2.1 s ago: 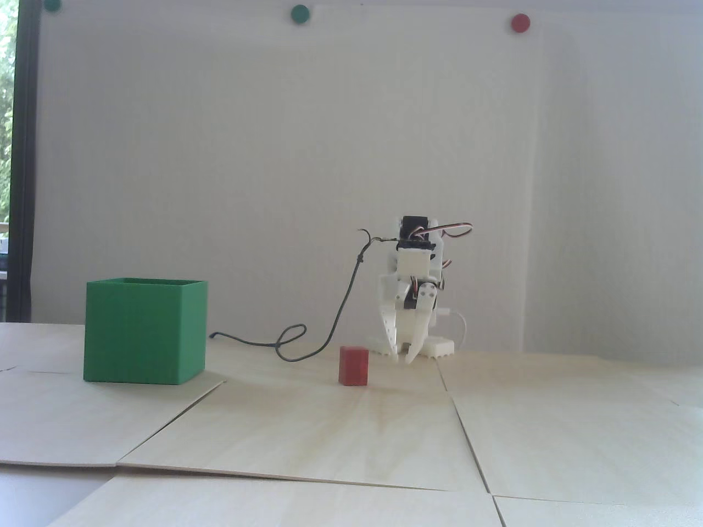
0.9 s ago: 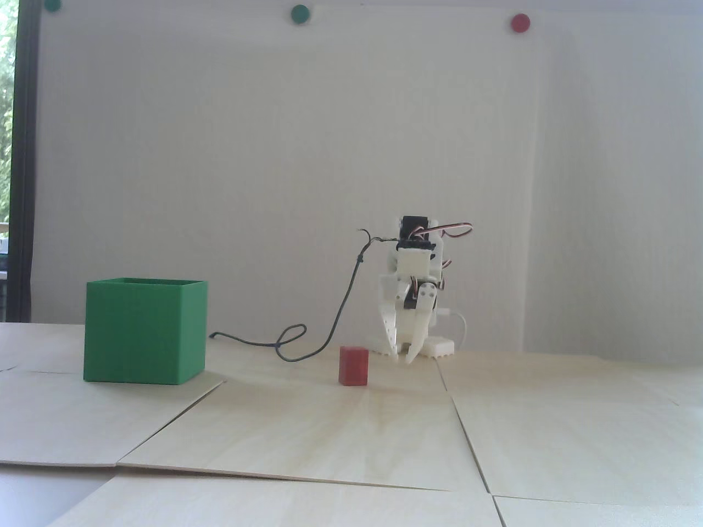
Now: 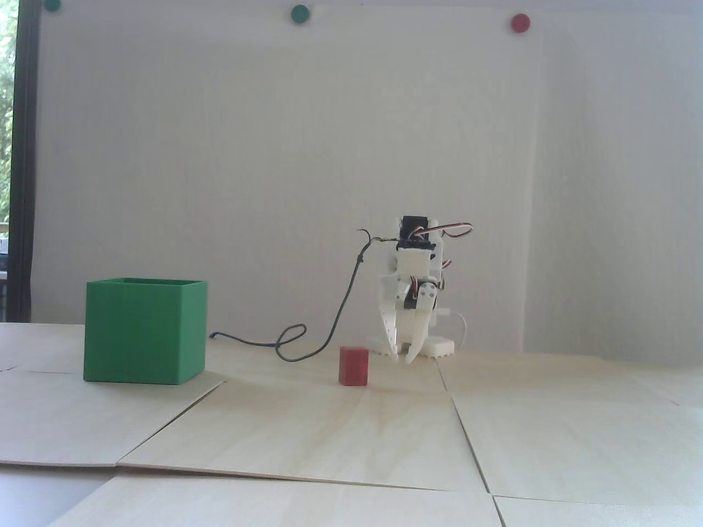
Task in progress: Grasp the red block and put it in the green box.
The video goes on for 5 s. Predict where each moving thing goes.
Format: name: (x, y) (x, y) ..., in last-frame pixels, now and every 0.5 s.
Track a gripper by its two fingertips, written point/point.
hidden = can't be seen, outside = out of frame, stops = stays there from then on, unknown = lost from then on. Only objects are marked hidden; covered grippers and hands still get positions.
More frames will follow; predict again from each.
gripper: (399, 355)/(399, 355) (399, 355)/(399, 355) (399, 355)/(399, 355) (405, 354)/(405, 354) (431, 285)/(432, 285) (367, 315)/(367, 315) (361, 330)/(365, 330) (336, 329)/(352, 332) (341, 363)/(356, 370) (341, 360)/(341, 360) (332, 309)/(337, 310)

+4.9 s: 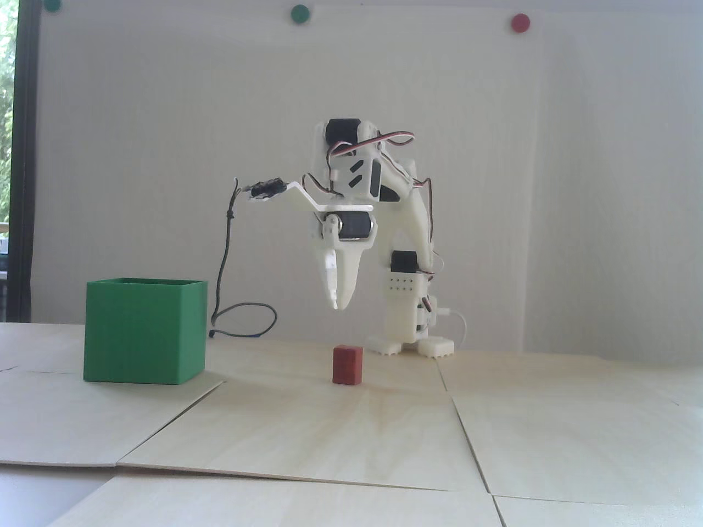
red block: (347, 366) (347, 366) (347, 366) (347, 366) (332, 325) (266, 234) (160, 173) (166, 258) hidden hidden hidden
gripper: (333, 310)/(333, 310) (330, 340)/(356, 348) (344, 373)/(381, 385) (345, 375)/(362, 379) (330, 360)/(336, 362) (263, 231)/(265, 228) (138, 135)/(139, 129) (154, 189)/(157, 183) (206, 222)/(207, 222) (277, 189)/(277, 189) (383, 243)/(383, 243)

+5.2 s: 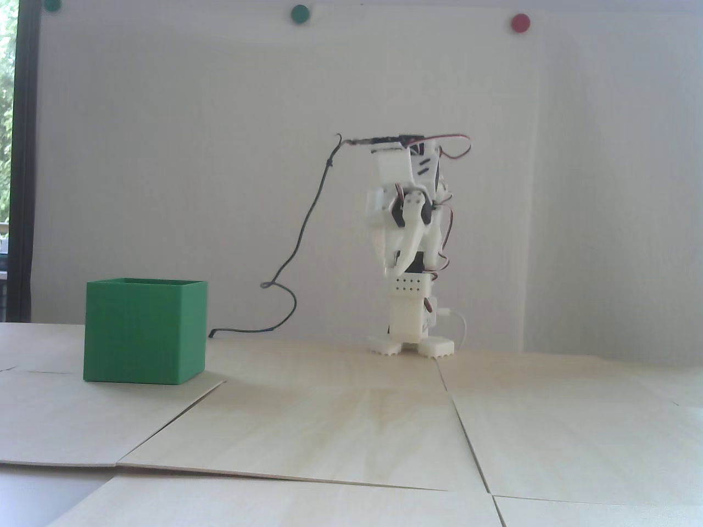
gripper: (387, 264)/(387, 264) (389, 335)/(389, 335) (397, 362)/(397, 362) stops

